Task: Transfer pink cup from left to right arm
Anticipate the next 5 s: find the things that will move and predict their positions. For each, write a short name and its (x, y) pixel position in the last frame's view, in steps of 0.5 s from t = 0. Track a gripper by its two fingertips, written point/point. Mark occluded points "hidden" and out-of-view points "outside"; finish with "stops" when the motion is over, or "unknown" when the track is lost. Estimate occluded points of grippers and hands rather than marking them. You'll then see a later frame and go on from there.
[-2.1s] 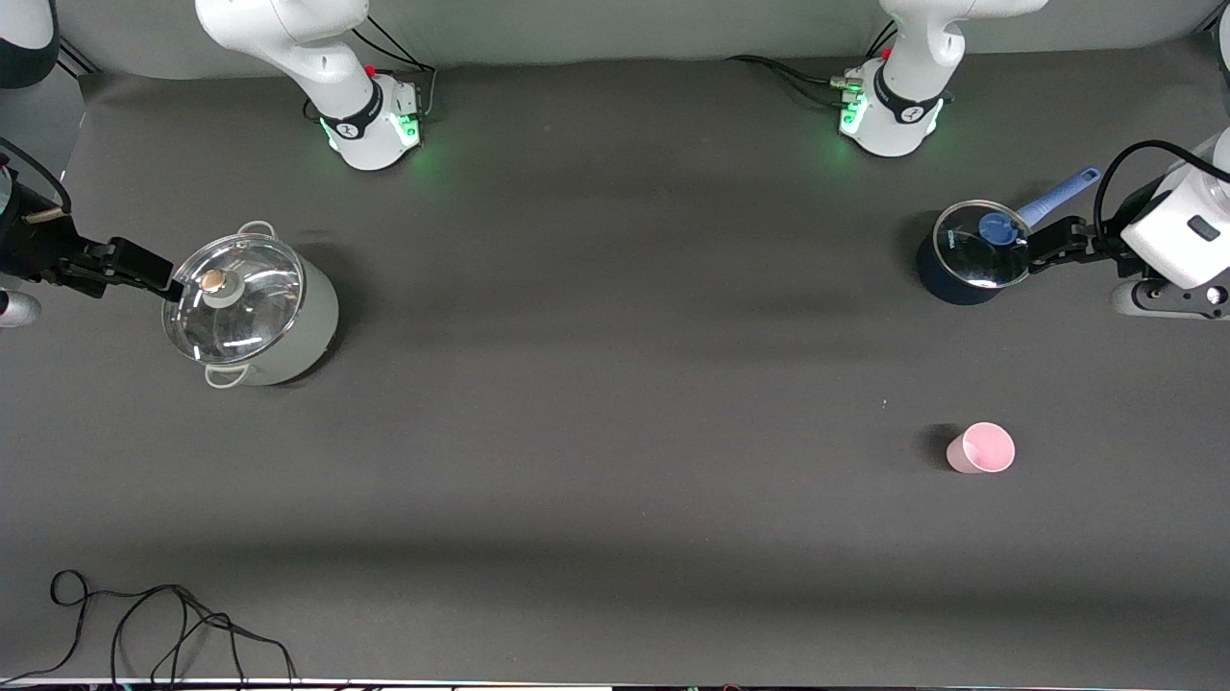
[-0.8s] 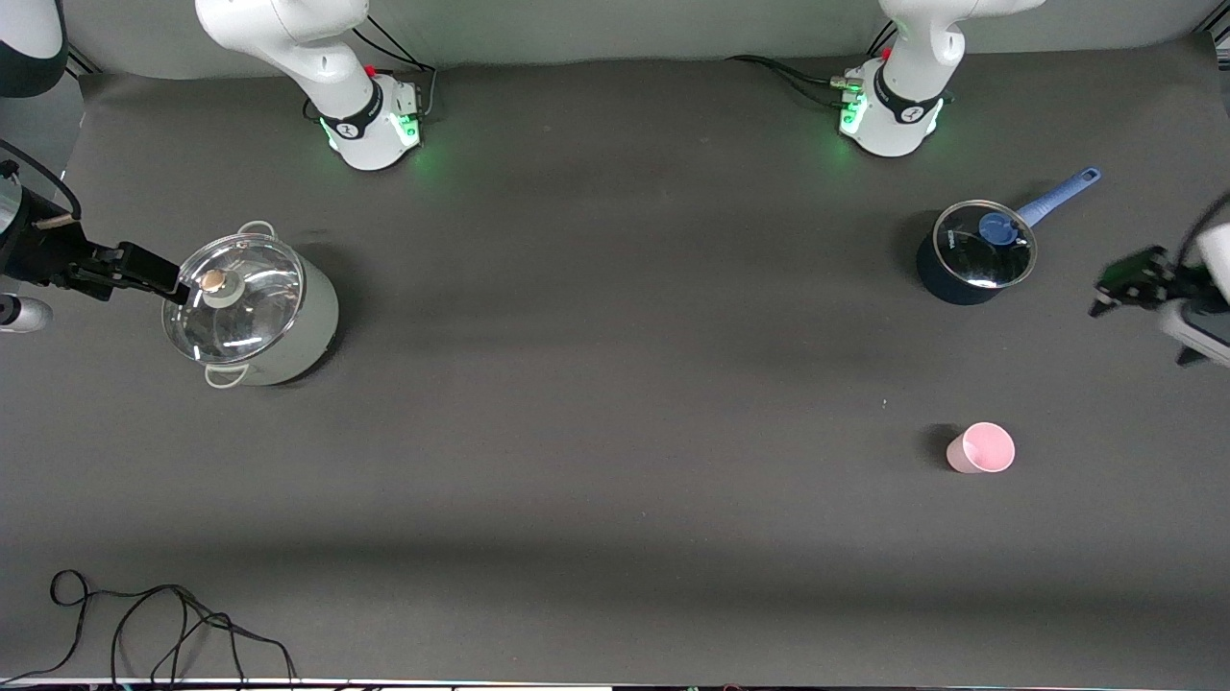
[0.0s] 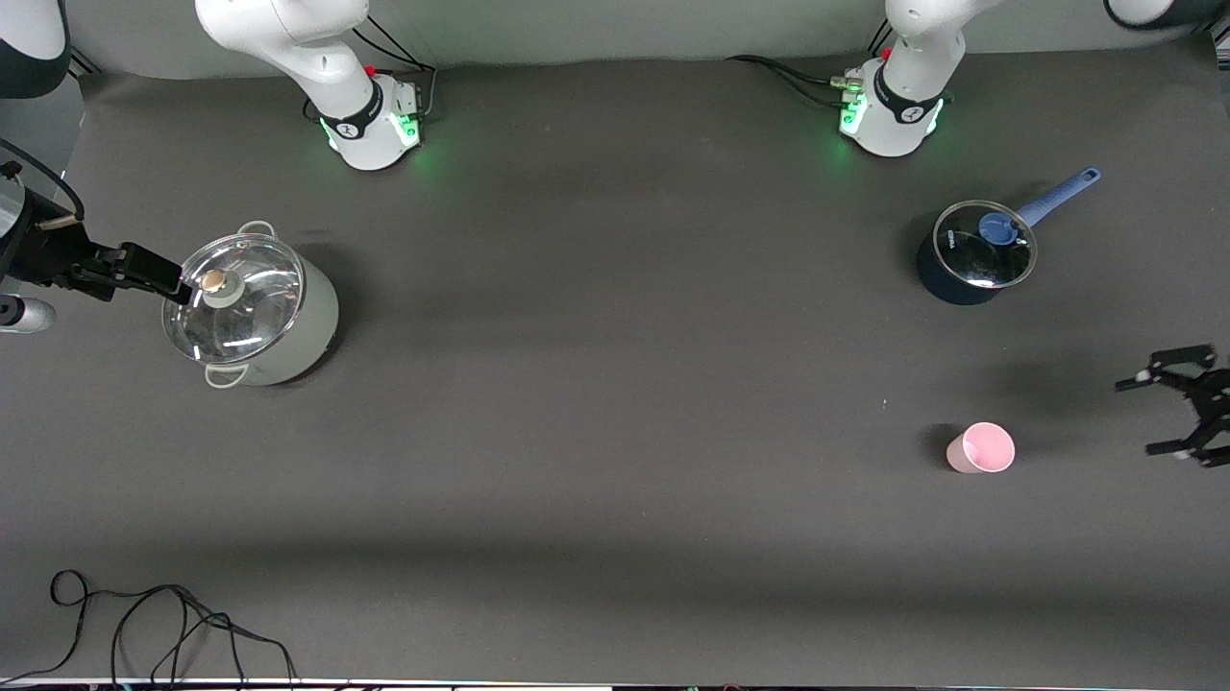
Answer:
pink cup: (980, 449) (980, 449) (980, 449) (980, 449) (979, 449) (976, 451) (916, 439) (795, 396) (661, 293) (623, 255) (623, 255)
robot's left gripper: (1116, 390)/(1145, 448) (1040, 420)/(1065, 474) (1010, 417)/(1038, 467) (972, 423)/(1001, 472) (952, 431)/(983, 478) (952, 440)/(974, 474) (910, 460)/(936, 495) (784, 412)/(814, 447) (637, 284)/(662, 321) (604, 252)/(630, 291) (603, 253)/(630, 292)
robot's right gripper: (115, 294)/(186, 297) (116, 294)/(186, 298) (116, 294)/(186, 298) (116, 294)/(186, 298) (116, 294)/(186, 298) (116, 294)/(186, 298) (116, 294)/(187, 297) (122, 290)/(188, 302) (196, 269)/(239, 307) (366, 229)/(391, 288) (520, 191)/(541, 259)

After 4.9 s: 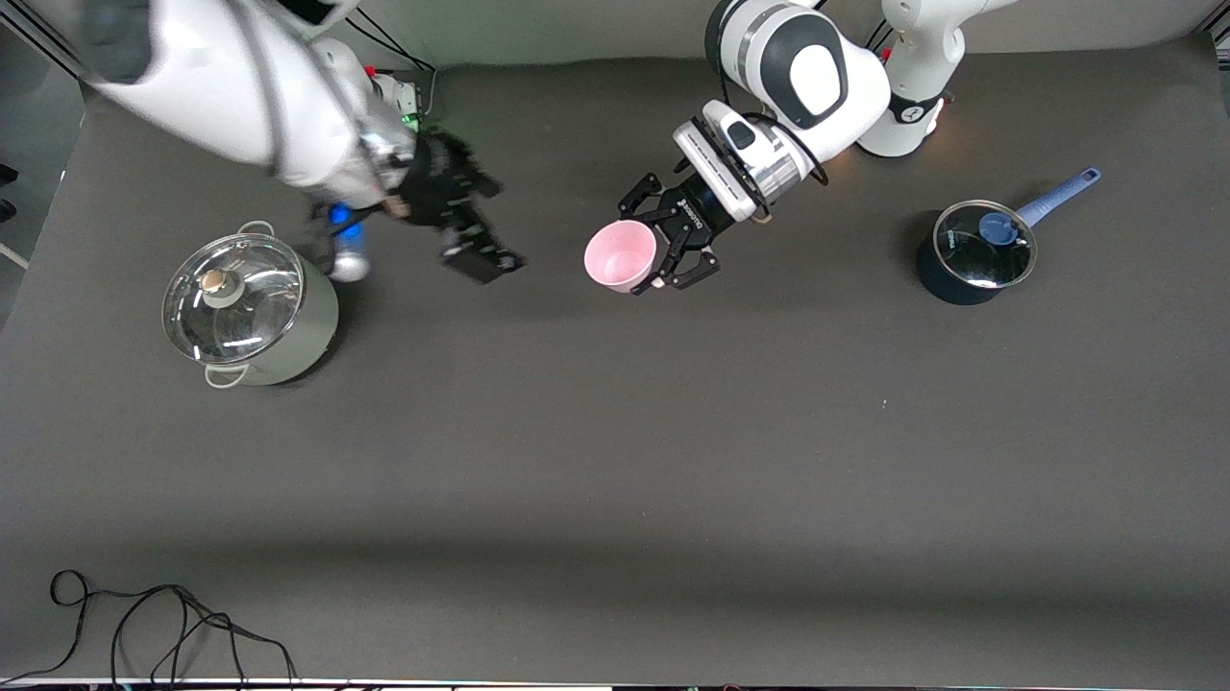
pink cup: (623, 255) (623, 255) (622, 255) (621, 255) (604, 261) (523, 281) (347, 296) (273, 319) (304, 351) (331, 377) (339, 378)
robot's left gripper: (603, 253)/(630, 292) (603, 253)/(630, 292) (604, 254)/(632, 293) (602, 252)/(630, 291) (600, 250)/(628, 290) (607, 245)/(648, 300) (664, 305)/(711, 351) (755, 381)/(803, 411) (798, 407)/(845, 428) (858, 448)/(904, 460) (874, 480)/(902, 480)
robot's right gripper: (496, 196)/(516, 264) (589, 190)/(618, 253) (600, 196)/(632, 251) (609, 225)/(618, 238) (610, 231)/(612, 234) (521, 268)/(523, 270) (313, 287)/(315, 288) (200, 314)/(203, 315) (262, 359)/(264, 359) (315, 370)/(317, 370) (330, 372)/(332, 372)

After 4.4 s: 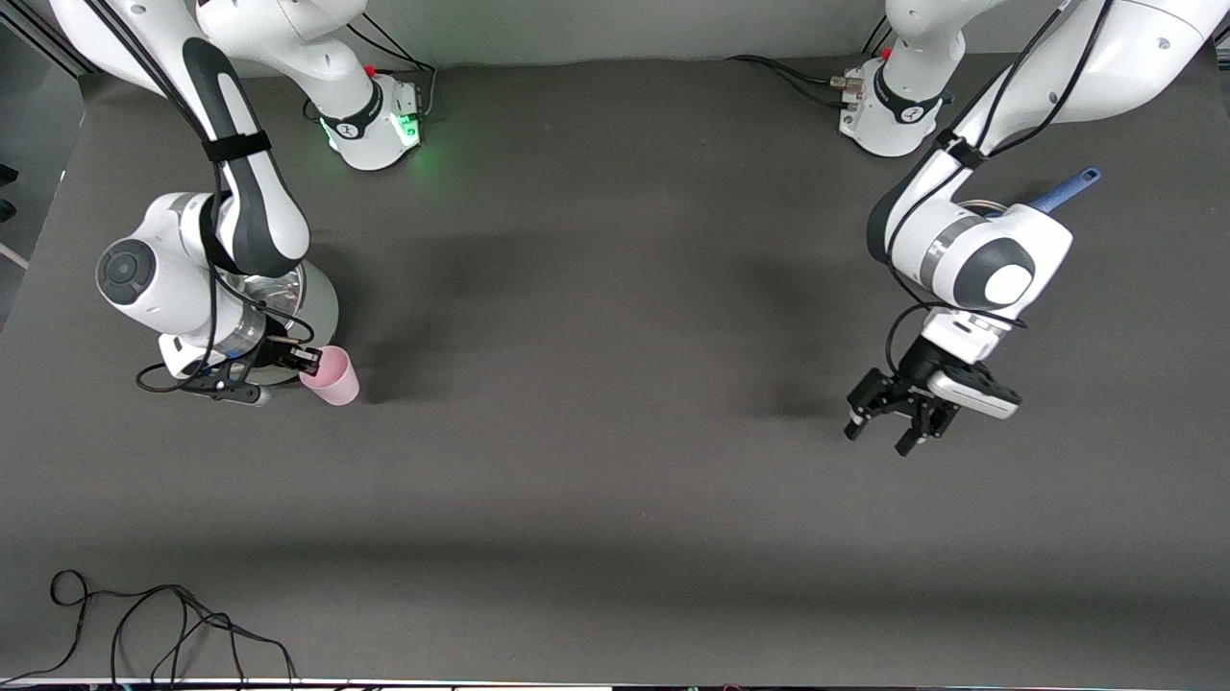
robot's left gripper: (850, 438)/(898, 453) (870, 475)/(902, 478) (885, 455)/(913, 453) (933, 375)/(986, 381) (976, 345)/(1038, 345) (1006, 322)/(1075, 318) (1003, 316)/(1075, 311) (1003, 316)/(1075, 311) (1025, 310)/(1103, 307) (1048, 281)/(1132, 279) (1051, 278)/(1136, 275)
robot's right gripper: (310, 370)/(312, 370) (330, 371)/(331, 371) (320, 372)/(339, 375) (271, 356)/(318, 361) (144, 284)/(209, 285) (111, 268)/(182, 270) (120, 280)/(191, 283) (108, 277)/(178, 282) (99, 262)/(166, 265) (123, 241)/(190, 243) (161, 238)/(231, 242)

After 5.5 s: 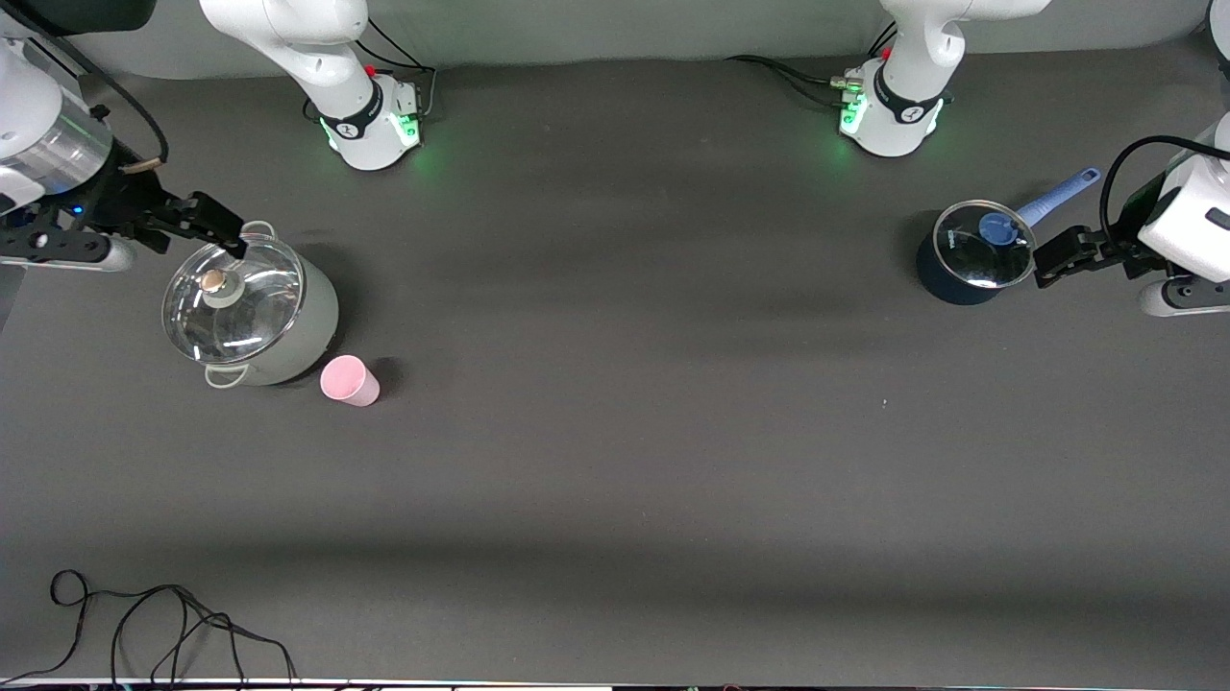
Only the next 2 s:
robot's right gripper: (170, 247)/(241, 252) (119, 255)/(189, 265) (112, 269)/(183, 278) stops

